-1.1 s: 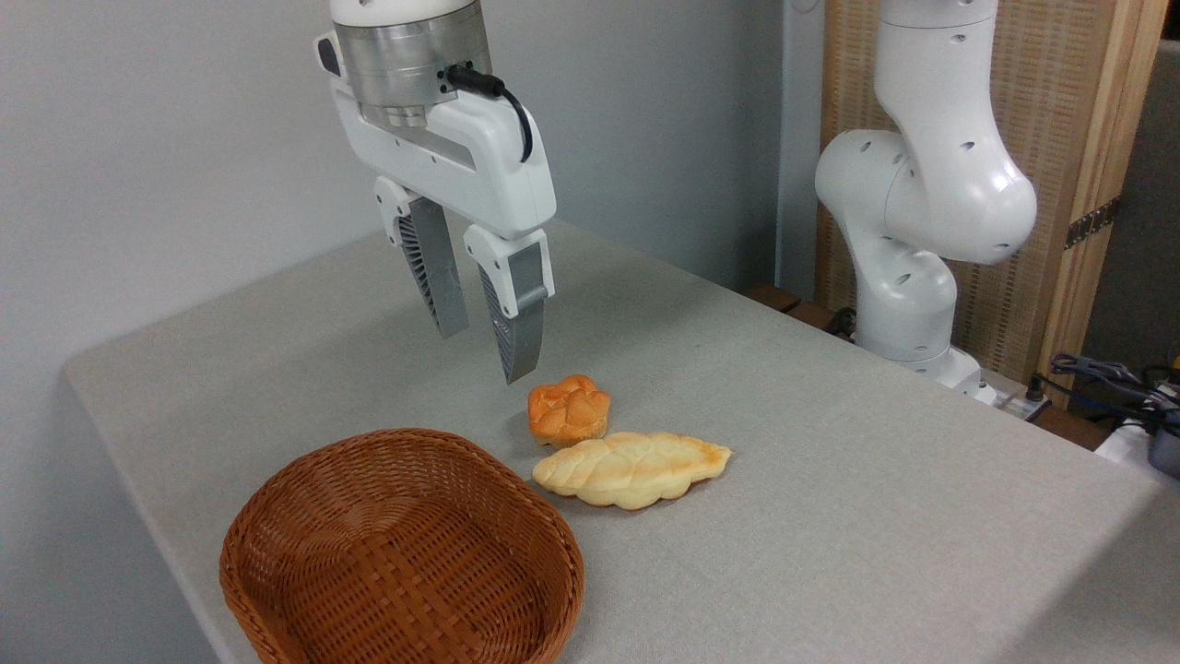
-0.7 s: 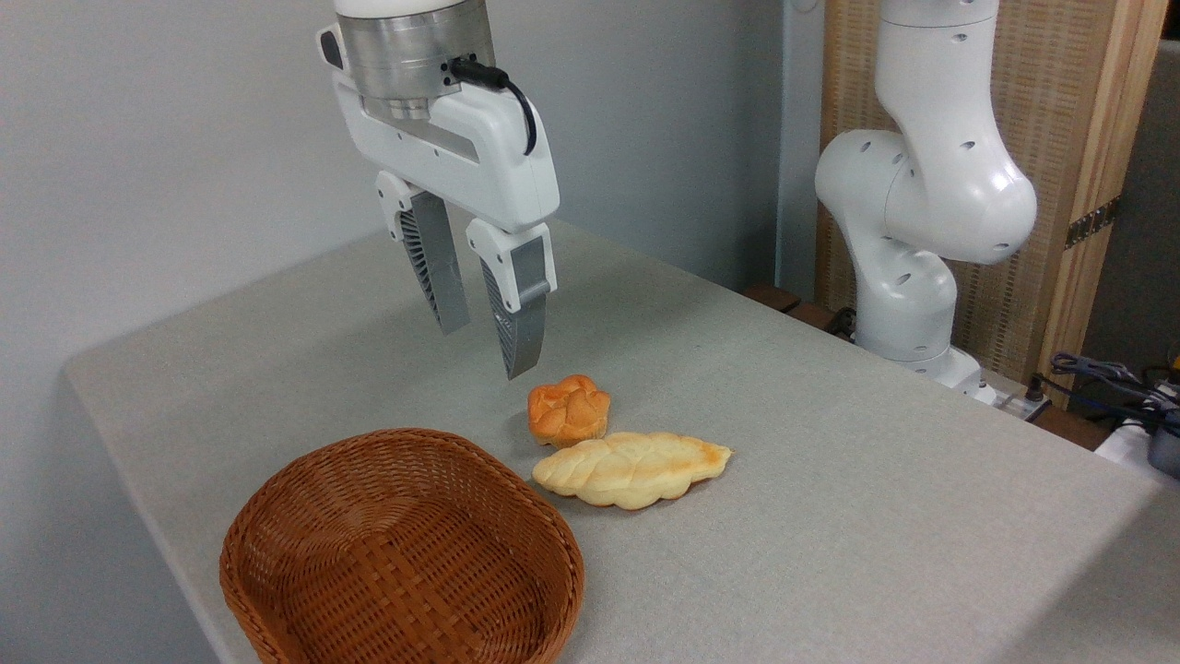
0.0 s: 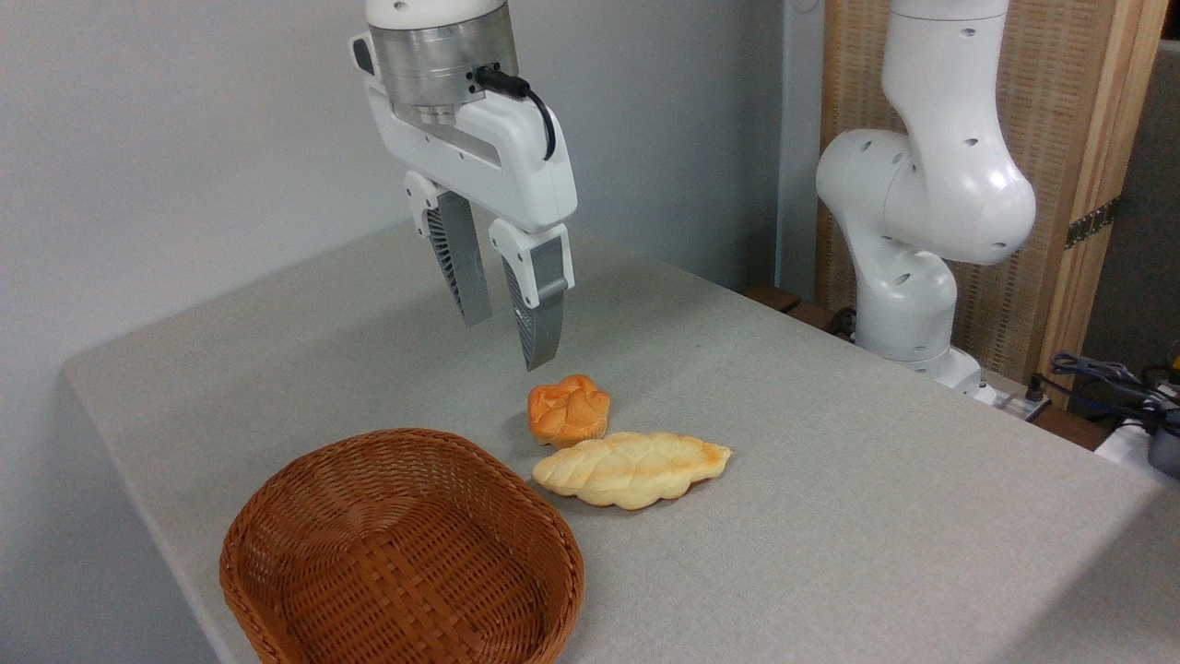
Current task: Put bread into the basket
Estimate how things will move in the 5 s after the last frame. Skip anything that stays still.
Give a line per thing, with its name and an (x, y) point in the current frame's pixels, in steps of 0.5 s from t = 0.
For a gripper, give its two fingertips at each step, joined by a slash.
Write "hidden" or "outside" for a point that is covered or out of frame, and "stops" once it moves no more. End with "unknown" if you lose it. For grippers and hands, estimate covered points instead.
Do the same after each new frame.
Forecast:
round orange bread roll: (568, 411) (568, 411) (568, 412) (570, 414) (572, 415) (566, 403) (516, 374) (412, 397) (359, 475) (371, 533) (372, 546)
white gripper with grey fingers: (540, 363)/(478, 321) (554, 380)/(509, 336) (573, 417)/(543, 371) (576, 431)/(552, 386) (578, 438)/(560, 399) (569, 416)/(557, 392) (519, 386)/(508, 363) (417, 410)/(407, 385) (362, 486)/(358, 457) (362, 507)/(358, 464) (356, 488)/(348, 435)

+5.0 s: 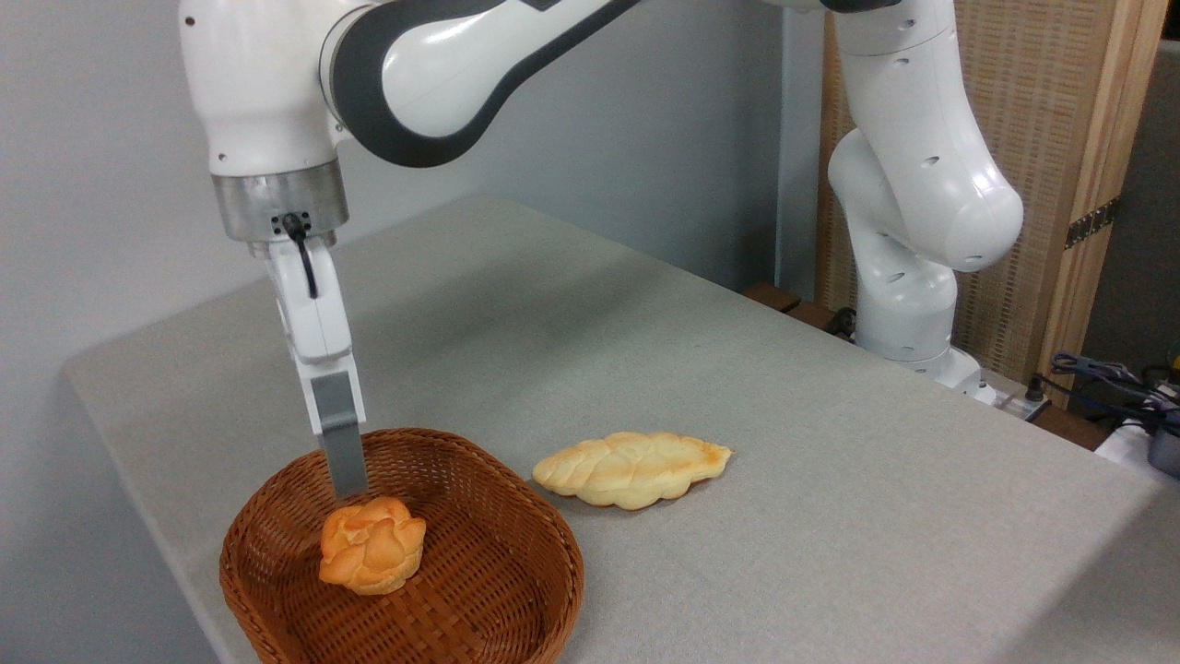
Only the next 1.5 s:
white gripper with grey fingers: (350, 492)/(345, 439) (403, 445)/(381, 395) (456, 398)/(417, 350) (509, 350)/(454, 306)

